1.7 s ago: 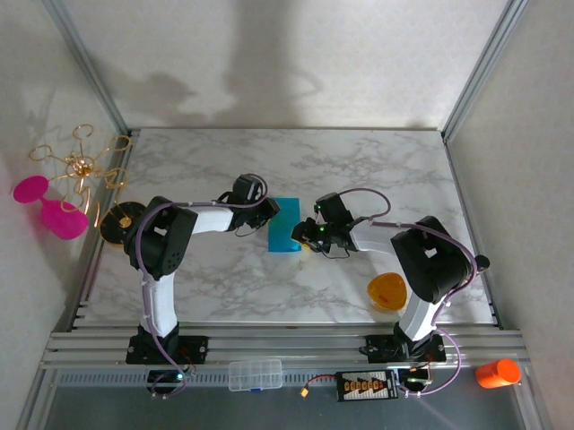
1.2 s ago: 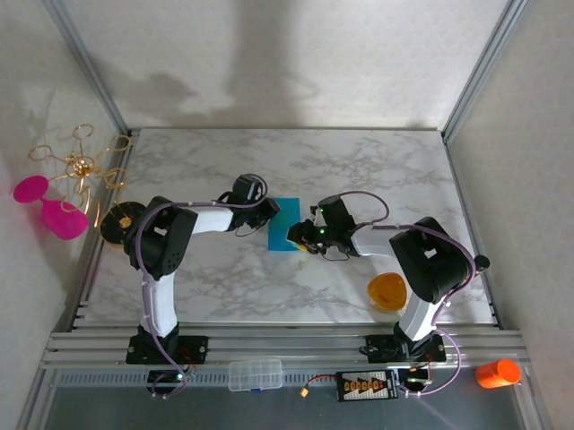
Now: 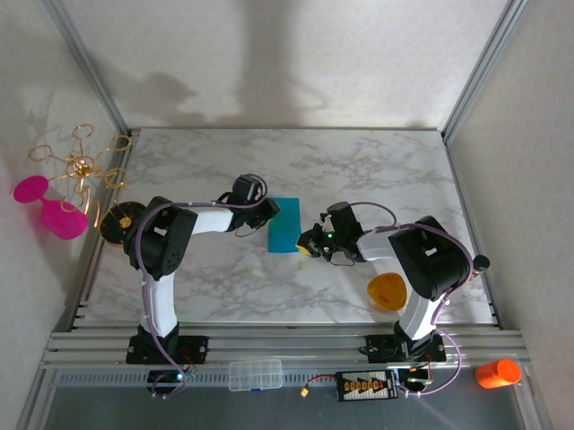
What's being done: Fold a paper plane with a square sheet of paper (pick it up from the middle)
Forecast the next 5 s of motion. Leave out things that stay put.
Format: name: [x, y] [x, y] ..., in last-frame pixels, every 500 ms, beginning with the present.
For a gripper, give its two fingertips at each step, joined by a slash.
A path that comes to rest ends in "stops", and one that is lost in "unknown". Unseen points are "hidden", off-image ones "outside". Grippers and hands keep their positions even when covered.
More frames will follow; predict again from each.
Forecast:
robot's right gripper: [296, 245]/[297, 246] [301, 249]/[301, 249] [301, 249]/[302, 249] [288, 235]/[288, 236] [283, 234]/[283, 234] stops

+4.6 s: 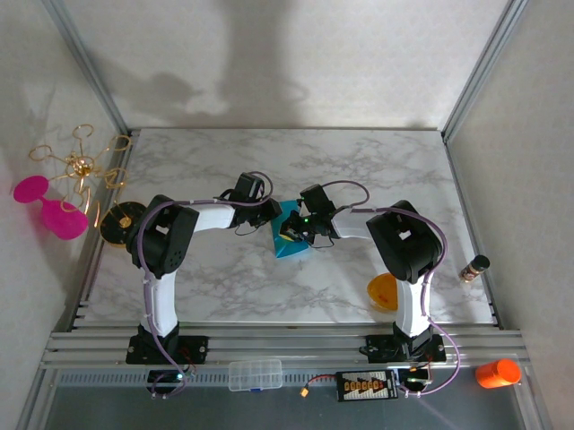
robot's left gripper: [276, 215]/[280, 213] [276, 215]/[280, 213] [276, 215]/[280, 212] [251, 193]/[255, 189] [256, 210]/[259, 206] [273, 222]/[275, 221] [275, 232]/[275, 232] [276, 229]/[276, 229] stops

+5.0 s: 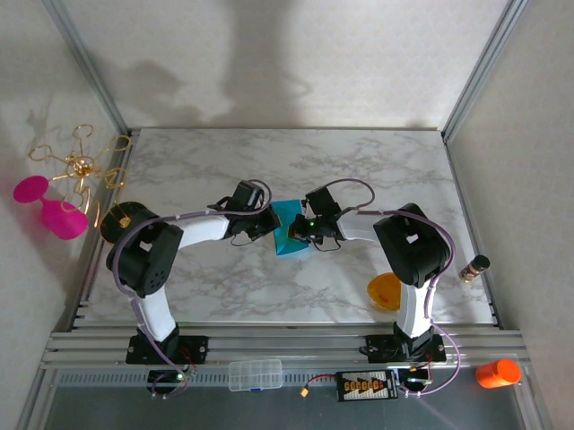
robot's left gripper: [278, 225]/[279, 225] [282, 243]/[283, 242] [282, 248]/[283, 247] [281, 250]/[282, 250] [284, 243]/[285, 243] [283, 249]/[284, 249] [278, 255]/[279, 255] [271, 248]/[272, 248] [281, 246]/[281, 246] stops

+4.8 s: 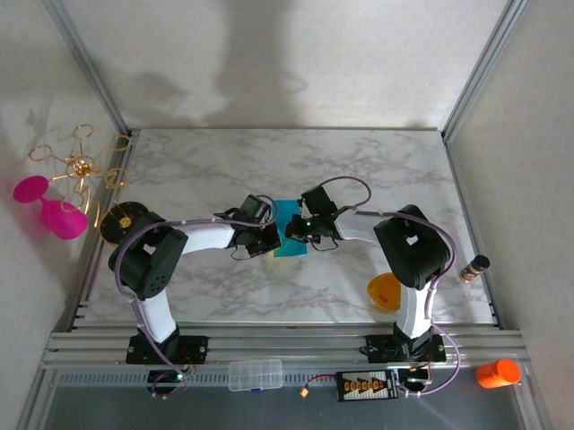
robot's left gripper: [278, 246]/[278, 246] [277, 246]/[277, 246] [277, 246]/[277, 246] [277, 245]/[277, 245] [277, 245]/[277, 245] [282, 241]/[283, 240] [291, 240]/[292, 240] stops
robot's right gripper: [287, 236]/[287, 236] [286, 238]/[287, 238] [298, 226]/[299, 226] [311, 214]/[312, 214] [294, 226]/[294, 226] stops

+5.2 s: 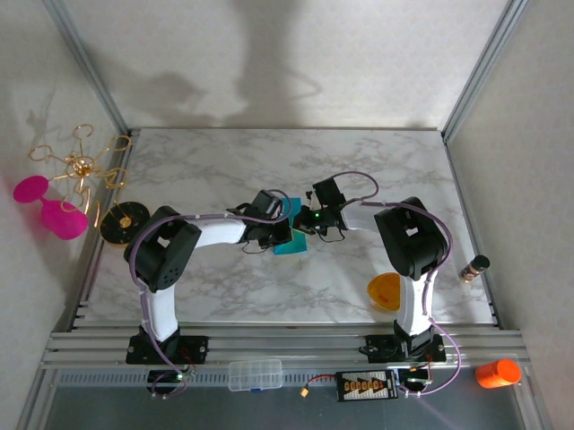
robot's left gripper: [289, 239]/[290, 239] [278, 252]/[280, 252] [273, 235]/[276, 234] [282, 219]/[284, 217] [278, 222]/[279, 222] stops
robot's right gripper: [294, 227]/[295, 228] [295, 228]/[295, 228] [292, 221]/[297, 223] [301, 217]/[310, 223] [299, 217]/[307, 225] [295, 223]/[302, 230] [292, 226]/[298, 231] [288, 224]/[294, 229] [291, 226]/[297, 231] [290, 228]/[296, 233] [285, 229]/[289, 233]

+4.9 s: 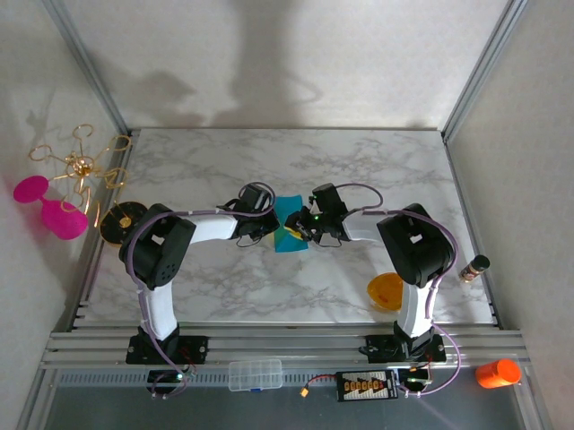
blue folded paper: [289, 224] [290, 224] [293, 197] [281, 192] [281, 192] [281, 192] [276, 193] [261, 188] [259, 204] [258, 214] [260, 215]
robot's left gripper: [275, 225]/[276, 225] [275, 224]/[277, 224] [255, 202]/[267, 189] [270, 210]/[280, 196] [276, 202]/[279, 197] [276, 207]/[279, 202] [277, 208]/[277, 207] [258, 192]/[259, 192] [243, 206]/[243, 206] [266, 222]/[275, 224] [229, 203]/[248, 195]
robot's right gripper: [285, 227]/[290, 232] [287, 233]/[288, 233] [290, 202]/[291, 202] [282, 196]/[282, 196] [282, 200]/[282, 200] [282, 200]/[282, 200] [283, 202]/[284, 204] [309, 184]/[326, 194] [325, 183]/[347, 195] [332, 189]/[353, 202] [292, 203]/[309, 211]

